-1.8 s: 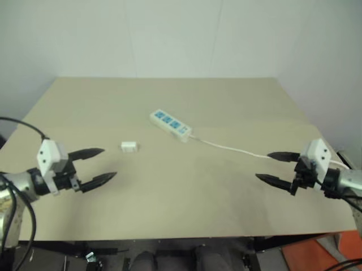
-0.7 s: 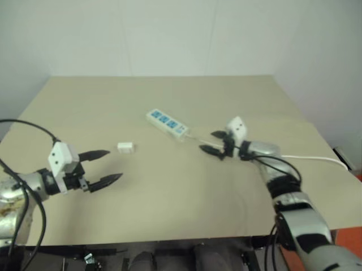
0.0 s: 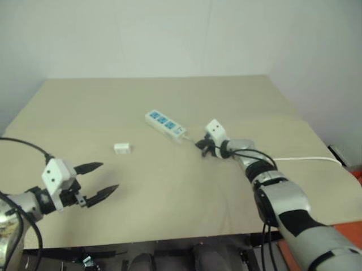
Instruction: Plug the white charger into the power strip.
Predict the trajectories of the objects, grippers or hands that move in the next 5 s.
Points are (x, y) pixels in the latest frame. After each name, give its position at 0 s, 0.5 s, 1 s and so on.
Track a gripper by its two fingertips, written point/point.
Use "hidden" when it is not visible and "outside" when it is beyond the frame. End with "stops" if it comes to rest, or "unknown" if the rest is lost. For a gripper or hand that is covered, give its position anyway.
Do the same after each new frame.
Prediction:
white power strip with blue sockets: (166, 126) (172, 132) (179, 139) (181, 142) (180, 142) (181, 142) (180, 142) (179, 146) (174, 176) (168, 179) (162, 183)
left gripper: (103, 163)/(119, 184) (110, 158)/(124, 179) (116, 152)/(129, 173) (118, 150)/(130, 172) (116, 151)/(129, 173) (116, 149)/(129, 171) (116, 150)/(129, 172) (115, 143)/(130, 165) (121, 120)/(128, 143) (124, 127)/(127, 148) (128, 134)/(126, 153)
right gripper: (197, 142)/(195, 145) (202, 142)/(193, 148) (207, 142)/(192, 152) (205, 143)/(188, 153) (198, 143)/(182, 154) (200, 144)/(184, 153) (198, 145)/(183, 154) (199, 148)/(184, 160) (198, 169)/(191, 189) (193, 172)/(186, 193) (187, 175)/(180, 197)

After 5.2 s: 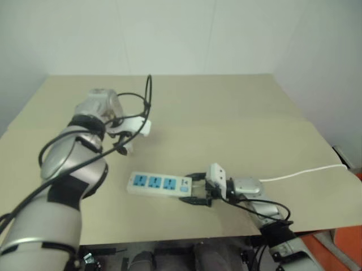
white charger: (125, 148) (125, 148) (125, 148) (133, 135) (157, 123) (161, 154) (167, 170) (167, 170) (169, 173) (166, 172) (166, 176)
left gripper: (129, 137)/(126, 155) (130, 141)/(128, 155) (130, 145)/(130, 154) (137, 132)/(137, 142) (159, 112)/(163, 123) (161, 142)/(165, 153) (169, 161)/(172, 170) (169, 161)/(171, 171) (172, 164)/(174, 173) (169, 163)/(171, 172) (169, 168)/(171, 177)
right gripper: (185, 176)/(178, 198) (184, 176)/(177, 198) (183, 176)/(175, 197) (183, 176)/(175, 197) (182, 172)/(177, 194) stops

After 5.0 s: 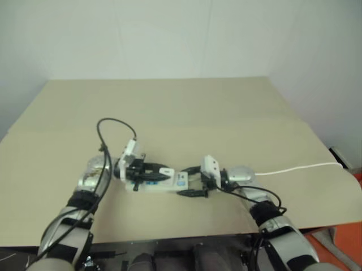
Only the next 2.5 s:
left gripper: (169, 168)/(171, 177) (168, 169)/(170, 180) (168, 172)/(170, 182) (169, 171)/(167, 193) (142, 164)/(145, 189) (115, 156)/(122, 185)
right gripper: (181, 171)/(176, 193) (180, 171)/(176, 193) (180, 172)/(176, 194) (181, 173)/(176, 195) (192, 171)/(189, 193) (203, 169)/(201, 191)

